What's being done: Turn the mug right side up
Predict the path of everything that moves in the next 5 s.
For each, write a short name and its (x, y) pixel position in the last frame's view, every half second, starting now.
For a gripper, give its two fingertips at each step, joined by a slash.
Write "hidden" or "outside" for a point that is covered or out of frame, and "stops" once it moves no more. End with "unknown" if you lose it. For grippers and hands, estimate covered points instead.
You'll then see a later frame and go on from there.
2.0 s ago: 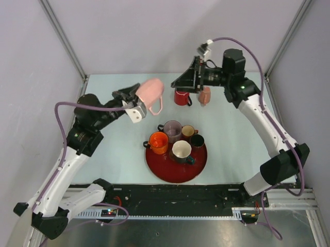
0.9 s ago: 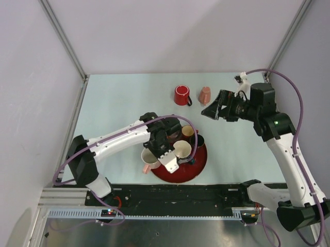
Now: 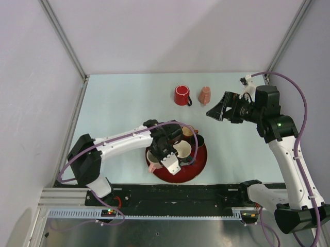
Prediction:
small salmon patterned mug: (205, 96) (205, 96) (205, 96) (206, 96) (209, 96) (204, 85) (188, 72) (176, 77) (163, 83) (161, 83) (160, 88)
robot's left gripper: (164, 150)/(158, 155) (165, 138)/(154, 149) (145, 112)/(148, 131) (140, 110)/(147, 126) (141, 106)/(149, 121) (142, 98)/(145, 117) (146, 63)/(154, 84) (148, 64)/(155, 78) (151, 71)/(158, 84) (151, 71)/(157, 84) (156, 73)/(157, 75)
robot's right gripper: (208, 113)/(221, 115) (212, 103)/(229, 106) (202, 94)/(217, 94) (204, 95)/(212, 95) (206, 95)/(215, 95) (209, 79)/(218, 82) (180, 73)/(182, 73) (169, 79)/(169, 78) (162, 84)/(163, 83) (164, 80)/(165, 79) (161, 84)/(161, 82)

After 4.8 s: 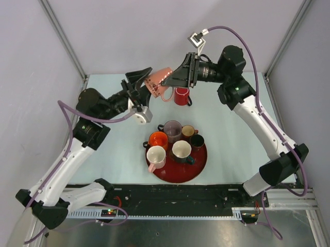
small salmon patterned mug: (159, 83) (161, 98) (173, 149) (170, 171) (171, 173) (172, 170) stops
red mug with black handle: (182, 96) (182, 96) (182, 96) (182, 96) (182, 96) (182, 96) (182, 96) (182, 96) (182, 95) (180, 94) (192, 63)
robot's left gripper: (153, 69)/(157, 79) (157, 87)/(158, 90) (175, 139)/(174, 141) (173, 162)/(172, 164) (173, 165)/(172, 166) (176, 161)/(170, 170) (177, 151)/(171, 162) (150, 109)/(154, 124) (134, 100)/(147, 112) (135, 95)/(148, 108) (130, 75)/(142, 96)
robot's right gripper: (161, 83)/(162, 81) (173, 82)/(178, 82) (204, 102)/(219, 104) (210, 114)/(226, 114) (211, 117)/(228, 116) (212, 122)/(228, 121) (209, 118)/(225, 117) (195, 103)/(209, 97) (186, 103)/(196, 96) (187, 100)/(188, 99) (194, 76)/(195, 76)

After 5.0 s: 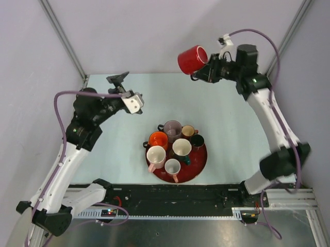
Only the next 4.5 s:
red mug with black handle: (192, 61) (170, 82) (166, 90) (177, 104) (196, 141) (200, 157) (196, 159) stops
robot's left gripper: (131, 73)/(143, 94) (142, 60)/(158, 82) (152, 72)/(155, 76) (167, 88)/(167, 88) (193, 138)/(193, 138) (197, 152)/(197, 152) (192, 151)/(192, 151) (190, 148)/(191, 153) (194, 136)/(198, 148) (114, 106)/(132, 113)
robot's right gripper: (193, 75)/(194, 75) (173, 99)/(173, 98) (169, 104)/(169, 103) (192, 98)/(203, 98) (227, 120)/(245, 124) (238, 130)/(258, 135) (240, 131)/(260, 135) (238, 131)/(258, 135) (239, 129)/(259, 134) (235, 127)/(253, 132)

